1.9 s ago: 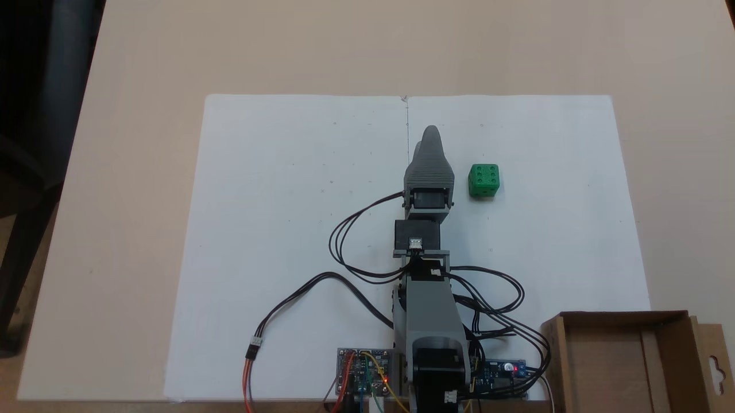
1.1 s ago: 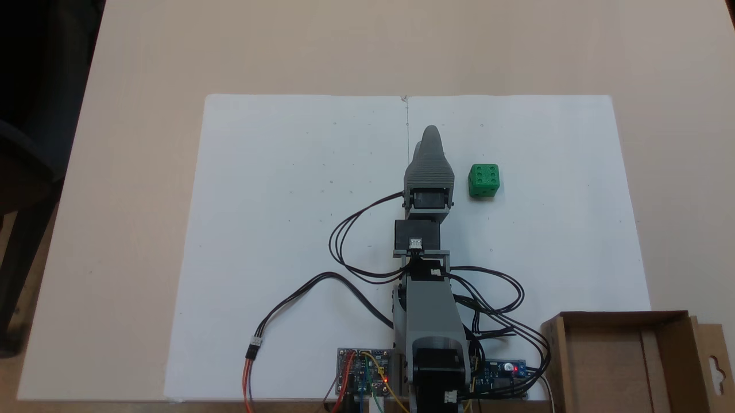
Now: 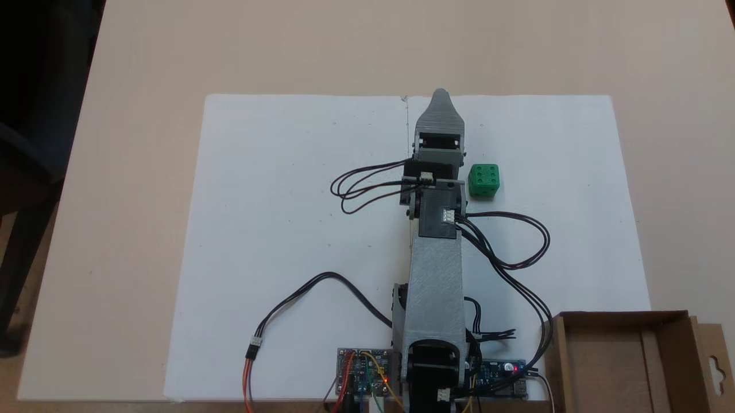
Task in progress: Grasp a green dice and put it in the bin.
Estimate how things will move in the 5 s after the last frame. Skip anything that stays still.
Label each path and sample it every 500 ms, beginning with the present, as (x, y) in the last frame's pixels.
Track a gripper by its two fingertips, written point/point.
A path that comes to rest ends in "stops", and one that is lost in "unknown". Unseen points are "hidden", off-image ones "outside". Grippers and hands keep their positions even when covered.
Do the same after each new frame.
gripper: (444, 55)/(436, 92) (445, 73)/(437, 119) (445, 103)/(437, 149) (485, 82)/(465, 125) (533, 106)/(499, 138) (554, 128)/(516, 152) (546, 121)/(510, 146) (542, 121)/(506, 145) (538, 118)/(504, 142) (533, 119)/(500, 143) (530, 124)/(498, 146)

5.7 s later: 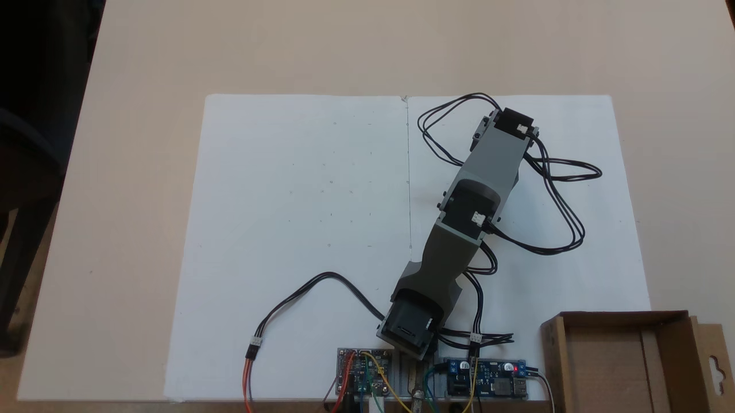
gripper: (523, 134)/(495, 153) (517, 141)/(493, 157) (514, 143)/(498, 154) (568, 103)/(548, 116) (664, 163)/(637, 169) outside outside/(728, 352) outside/(711, 349) outside/(722, 275) (653, 47)/(613, 88) outside/(443, 24)

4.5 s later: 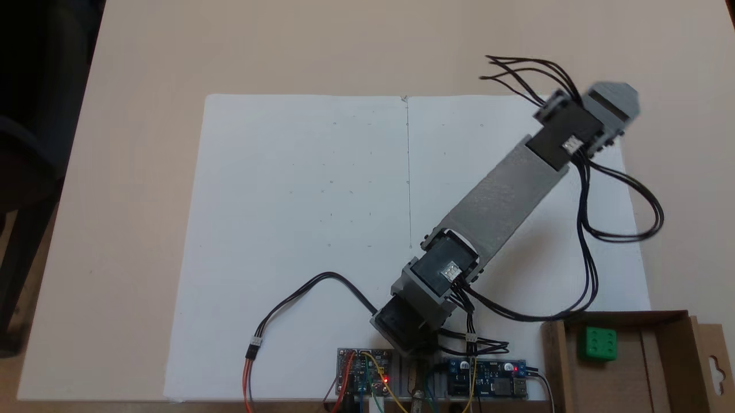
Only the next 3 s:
gripper: (653, 47)/(613, 88) outside/(443, 24) (413, 45)/(409, 88) (450, 47)/(440, 81) (440, 82)/(432, 108) (435, 118)/(428, 139) (438, 126)/(431, 136)

